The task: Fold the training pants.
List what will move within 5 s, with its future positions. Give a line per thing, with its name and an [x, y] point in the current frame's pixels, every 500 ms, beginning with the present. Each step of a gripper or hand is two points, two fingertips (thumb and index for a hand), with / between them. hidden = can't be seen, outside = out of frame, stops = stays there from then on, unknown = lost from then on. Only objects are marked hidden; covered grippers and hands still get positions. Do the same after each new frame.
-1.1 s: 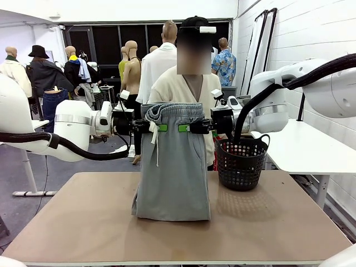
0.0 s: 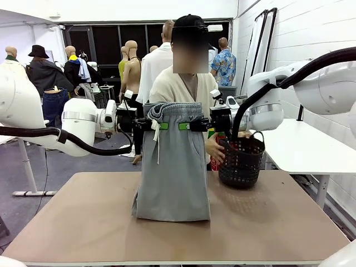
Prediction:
gray training pants: [172, 164] [172, 163] [171, 161] [172, 155] [173, 145] [173, 135] [172, 142] [171, 154] [170, 166] [170, 172] [170, 175]
black perforated basket: [241, 161] [255, 136] [267, 116] [274, 119] [278, 122] [279, 128] [281, 131] stops
hand on the left: [218, 135]/[225, 148] [240, 118]/[249, 125] [260, 105]/[270, 108] [272, 107]/[284, 112] [280, 111]/[293, 116] [281, 116]/[293, 124] [273, 123]/[283, 130] [243, 153]/[245, 159] [232, 171]/[231, 177] [229, 171]/[228, 178] outside
hand on the right: [250, 133]/[258, 141] outside outside outside [266, 109]/[273, 114] [268, 111]/[275, 117] [259, 115]/[263, 121] outside outside outside outside
robot's left gripper: [168, 126]/[168, 126] [167, 123]/[167, 122] [168, 123]/[168, 123] [168, 117]/[168, 116] [168, 104]/[167, 104] [168, 93]/[168, 92] [168, 111]/[168, 110] [166, 124]/[166, 124] [163, 145]/[163, 145] [162, 152]/[162, 153] [162, 154]/[162, 154]
robot's right gripper: [179, 126]/[179, 127] [177, 123]/[177, 123] [178, 123]/[178, 124] [178, 116]/[178, 117] [175, 104]/[175, 104] [173, 92]/[173, 93] [175, 112]/[175, 113] [175, 126]/[175, 126] [175, 148]/[174, 148] [174, 154]/[173, 154] [174, 155]/[174, 155]

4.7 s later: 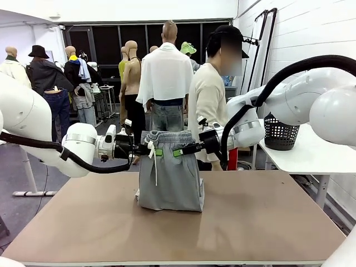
gray training pants: [170, 172] [170, 178] [170, 187] [170, 189] [170, 190] [170, 190] [170, 189] [170, 189] [170, 190] [170, 191] [170, 193]
robot's left gripper: [162, 153]/[162, 153] [162, 159]/[162, 159] [163, 173]/[163, 174] [164, 174]/[163, 175] [164, 176]/[164, 177] [165, 176]/[165, 177] [165, 175]/[165, 176] [165, 177]/[164, 178] [165, 178]/[165, 179] [164, 178]/[163, 180] [156, 174]/[152, 183]
robot's right gripper: [174, 154]/[174, 154] [174, 160]/[174, 160] [175, 173]/[175, 172] [176, 174]/[175, 174] [176, 177]/[175, 176] [175, 177]/[174, 176] [176, 176]/[175, 175] [175, 178]/[175, 177] [176, 180]/[175, 179] [177, 181]/[177, 179] [189, 183]/[185, 176]

